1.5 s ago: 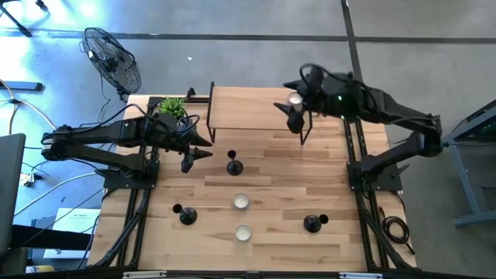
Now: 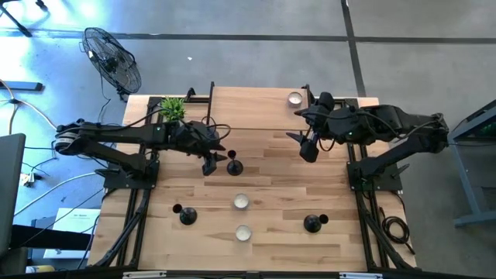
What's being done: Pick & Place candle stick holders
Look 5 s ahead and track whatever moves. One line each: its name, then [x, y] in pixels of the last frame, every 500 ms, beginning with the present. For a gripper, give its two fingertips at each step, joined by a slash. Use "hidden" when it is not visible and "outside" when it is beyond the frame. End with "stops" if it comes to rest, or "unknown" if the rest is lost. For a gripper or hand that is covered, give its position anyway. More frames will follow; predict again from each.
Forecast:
robot's left gripper: [226, 150]/[227, 158] [228, 150]/[230, 158] [231, 148]/[233, 156] [233, 151]/[234, 159] [234, 152]/[235, 160] [233, 152]/[234, 160] [232, 153]/[233, 160] [233, 156]/[233, 157] stops

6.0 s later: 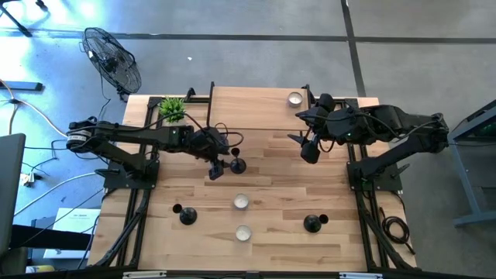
black candlestick holder: [237, 162] [237, 162] [237, 162] [237, 162] [237, 162] [236, 163] [236, 164] [236, 163] [235, 151] [230, 123] [226, 94]
robot's left gripper: [230, 155]/[232, 166] [233, 152]/[235, 164] [234, 143]/[238, 156] [235, 144]/[238, 156] [238, 148]/[241, 160] [238, 147]/[241, 159] [239, 151]/[240, 155] [239, 151]/[240, 156] [239, 145]/[241, 150] [240, 122]/[241, 128] [223, 74]/[226, 79]
robot's right gripper: [288, 136]/[295, 116] [288, 136]/[295, 116] [289, 136]/[295, 117] [289, 136]/[295, 117] [289, 136]/[295, 117] [289, 136]/[296, 117] [289, 136]/[296, 117] [289, 136]/[296, 117] [290, 135]/[297, 116] [283, 127]/[291, 107] [285, 125]/[293, 106]

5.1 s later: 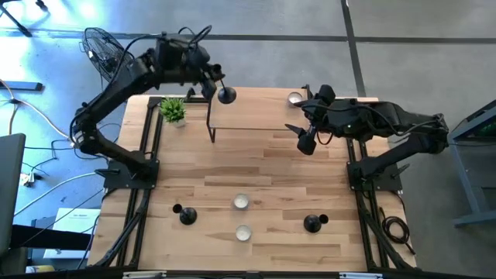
robot's left gripper: [221, 70]/[224, 74] [230, 71]/[233, 75] [224, 67]/[227, 71] [224, 72]/[227, 75] [223, 73]/[230, 80] [226, 71]/[233, 78] [222, 60]/[230, 68] [216, 51]/[222, 60] [224, 83]/[227, 94] [227, 113]/[227, 127] [229, 137]/[228, 152]

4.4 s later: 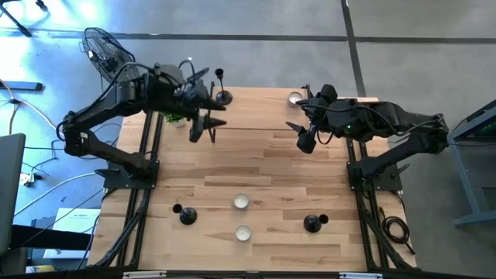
robot's left gripper: [226, 110]/[226, 123] [228, 133]/[227, 148] [230, 151]/[230, 164] [233, 148]/[233, 167] [233, 159]/[232, 181] [236, 158]/[237, 180] [238, 173]/[236, 194] [241, 182]/[238, 203] [239, 187]/[234, 207] [244, 189]/[239, 209] [241, 190]/[235, 210]
robot's right gripper: [286, 122]/[295, 104] [286, 127]/[293, 108] [285, 133]/[291, 114] [286, 135]/[292, 115] [286, 134]/[292, 115] [286, 135]/[292, 116] [287, 137]/[292, 118] [287, 137]/[294, 119] [288, 142]/[297, 124] [290, 150]/[298, 131] [291, 151]/[299, 132]

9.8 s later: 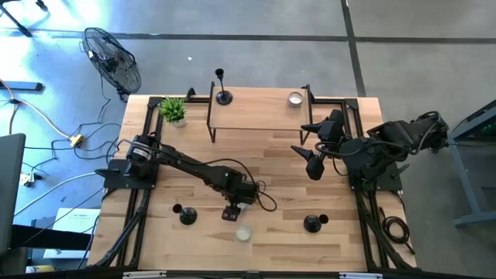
small white tealight holder: [241, 201] [240, 198] [240, 195] [243, 191] [246, 186] [248, 180] [247, 175] [246, 174] [246, 174] [247, 173] [249, 171]
robot's left gripper: [241, 197]/[238, 210] [237, 192]/[234, 206] [238, 190]/[236, 204] [244, 184]/[241, 198] [248, 181]/[244, 196] [250, 170]/[247, 186] [249, 163]/[246, 180] [247, 164]/[244, 181] [247, 164]/[244, 181] [247, 164]/[244, 181] [252, 157]/[250, 174]
robot's right gripper: [292, 147]/[301, 128] [292, 145]/[301, 127] [292, 148]/[300, 129] [292, 148]/[301, 130] [293, 148]/[302, 130] [293, 149]/[302, 130] [293, 150]/[301, 131] [292, 152]/[299, 132] [291, 150]/[297, 128] [287, 154]/[291, 133] [283, 154]/[286, 133]

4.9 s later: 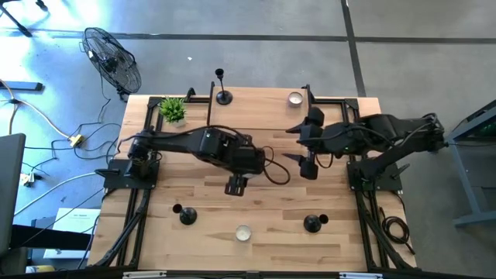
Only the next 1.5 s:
robot's left gripper: [250, 159]/[248, 177] [252, 151]/[252, 162] [252, 155]/[252, 155] [248, 155]/[248, 156]
robot's right gripper: [283, 154]/[286, 133] [287, 152]/[290, 131] [290, 157]/[292, 136] [296, 152]/[299, 133]

